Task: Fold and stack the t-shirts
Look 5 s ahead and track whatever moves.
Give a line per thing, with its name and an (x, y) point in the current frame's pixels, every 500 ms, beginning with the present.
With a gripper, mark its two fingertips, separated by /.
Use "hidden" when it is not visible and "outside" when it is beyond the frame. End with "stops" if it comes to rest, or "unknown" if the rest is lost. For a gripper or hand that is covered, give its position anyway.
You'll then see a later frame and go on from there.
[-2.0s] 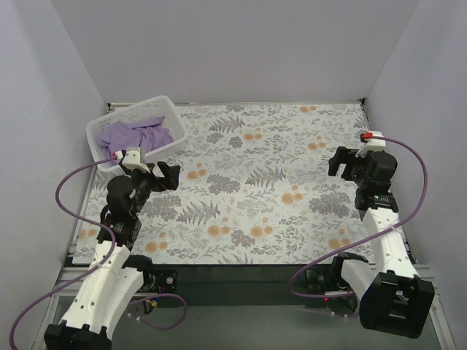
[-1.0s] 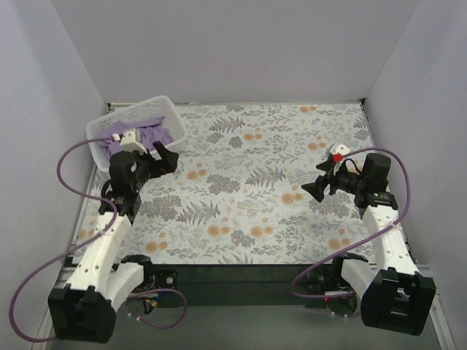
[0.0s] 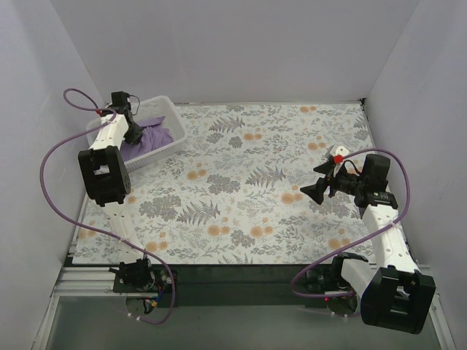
purple t-shirt: (136, 138) (141, 124) (198, 99) (225, 134) (257, 169) (244, 192) stops
robot's left gripper: (139, 140)/(139, 139) (142, 89)/(142, 89) (172, 33)/(172, 33) (231, 54)/(231, 54) (254, 115)/(254, 115) (230, 195)/(230, 195) (218, 221)/(226, 206) (222, 195)/(234, 184) (223, 194)/(233, 188) (231, 187)/(231, 187) (231, 165)/(231, 165)
robot's right gripper: (301, 187)/(314, 169) (302, 187)/(315, 169) (305, 186)/(320, 168) (307, 186)/(321, 169) (307, 186)/(322, 168) (308, 186)/(323, 169) (307, 189)/(321, 173) (306, 192)/(319, 175) (306, 193)/(318, 176) (302, 195)/(313, 179) (271, 184)/(279, 175)

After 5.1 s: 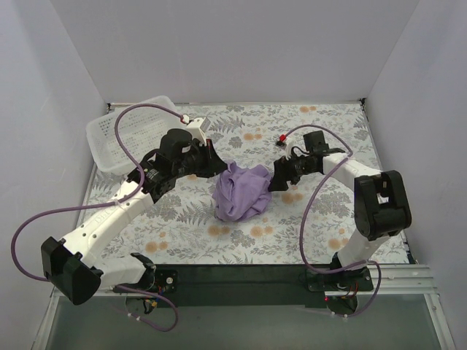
purple t-shirt: (242, 192) (249, 176) (255, 161) (271, 138) (301, 103) (303, 110) (289, 152) (277, 177) (263, 188) stops
robot's left gripper: (231, 166)/(231, 166) (225, 158)/(225, 158) (198, 95)/(198, 95) (175, 113)/(175, 113) (230, 66)/(230, 66) (220, 65)/(220, 65) (185, 104)/(185, 104) (194, 176)/(194, 175) (189, 187)/(188, 166) (198, 224)/(203, 205) (196, 215)/(200, 201)
robot's right gripper: (268, 189)/(277, 181) (275, 164)/(275, 164) (341, 94)/(341, 94) (357, 101)/(357, 101) (364, 60)/(364, 60) (396, 49)/(396, 49) (406, 41)/(406, 41) (286, 95)/(292, 92) (308, 158)/(322, 139) (304, 226)/(307, 207) (312, 237)/(314, 219)

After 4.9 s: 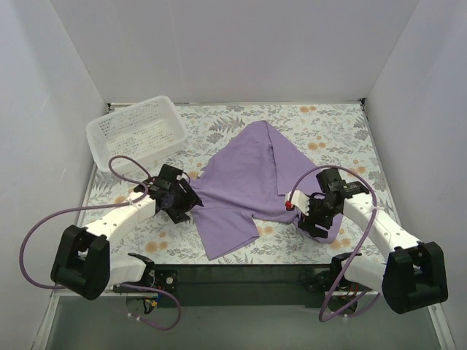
purple t-shirt: (263, 188) (263, 188) (263, 188) (263, 188) (263, 188) (261, 185) (256, 175) (258, 141) (262, 119) (276, 92) (267, 149)
robot's left gripper: (195, 216)/(199, 200) (195, 215)/(199, 201) (194, 215)/(198, 202) (195, 216)/(198, 204) (198, 217)/(202, 206) (202, 210)/(202, 209) (204, 177)/(204, 177) (192, 66)/(192, 66) (172, 58)/(172, 58) outside (197, 138)/(197, 138)
robot's right gripper: (311, 236)/(313, 217) (314, 240)/(317, 222) (313, 241)/(314, 222) (317, 245)/(319, 228) (318, 240)/(320, 230) (318, 236)/(319, 233) (319, 182)/(319, 182) (391, 57)/(391, 57) (382, 73)/(382, 73) (436, 19)/(436, 19) (371, 157)/(371, 157)

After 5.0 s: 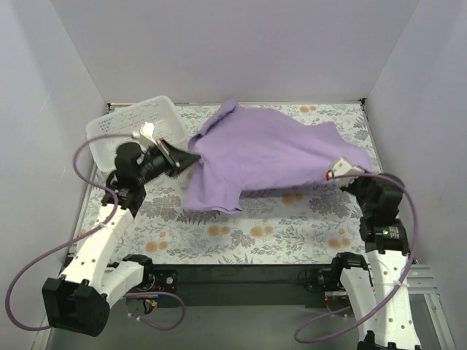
purple t-shirt: (266, 153) (270, 177) (270, 177) (270, 177) (267, 184) (253, 211) stops
robot's left gripper: (200, 151)/(200, 151) (196, 196)/(198, 181) (202, 199)/(208, 186) (222, 190)/(230, 181) (225, 208)/(232, 201) (213, 226)/(225, 210) (212, 160)/(220, 157) (214, 151)/(221, 149) (217, 149)/(224, 148) stops
robot's right gripper: (365, 168)/(365, 168) (341, 206)/(356, 184) (311, 206)/(322, 191) (311, 200)/(324, 189) (317, 196)/(331, 187) (324, 195)/(339, 186) (317, 191)/(329, 184) stops

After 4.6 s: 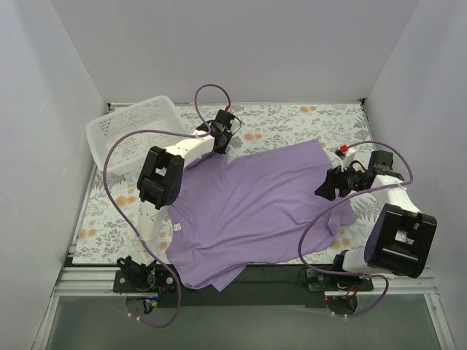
purple t-shirt: (253, 211) (253, 211) (253, 211) (253, 211) (253, 211) (253, 211) (253, 211) (253, 211) (253, 212) (254, 209) (262, 182)
robot's left gripper: (220, 152)/(222, 151) (219, 152)/(223, 151) (219, 153)/(222, 152) (220, 151)/(220, 151) (220, 141)/(220, 141) (221, 141)/(221, 141) (221, 142)/(221, 142) (222, 142)/(222, 142) (222, 141)/(222, 141) (220, 131)/(220, 131) (206, 106)/(206, 106)
robot's right gripper: (315, 192)/(327, 185) (315, 192)/(326, 185) (315, 192)/(327, 185) (317, 190)/(329, 183) (326, 158)/(335, 157) (318, 144)/(326, 145) (315, 139)/(322, 140) (313, 139)/(317, 139) (315, 142)/(315, 142) (326, 156)/(326, 156) (357, 121)/(357, 121)

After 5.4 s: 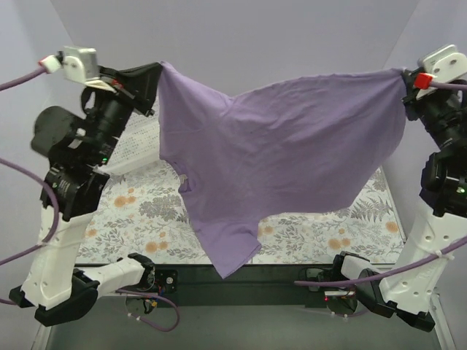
purple t-shirt: (270, 153) (276, 167) (279, 184) (267, 215) (268, 201) (269, 198) (271, 196) (270, 129) (254, 184) (264, 211) (257, 215)
robot's left gripper: (168, 66)/(168, 66) (77, 35)/(77, 35) (172, 45)/(172, 45) (206, 133)/(206, 133) (212, 107)/(212, 107) (212, 108)/(212, 108) (210, 101)/(210, 101) (169, 49)/(169, 49) (33, 70)/(33, 70) (202, 79)/(202, 79) (218, 126)/(218, 126)
robot's right gripper: (405, 68)/(405, 68) outside (416, 74)/(416, 74) (345, 157)/(345, 157) (355, 142)/(355, 142) (358, 140)/(358, 140) (357, 138)/(357, 138) (407, 83)/(407, 83) outside (372, 127)/(372, 127) (346, 151)/(346, 151)

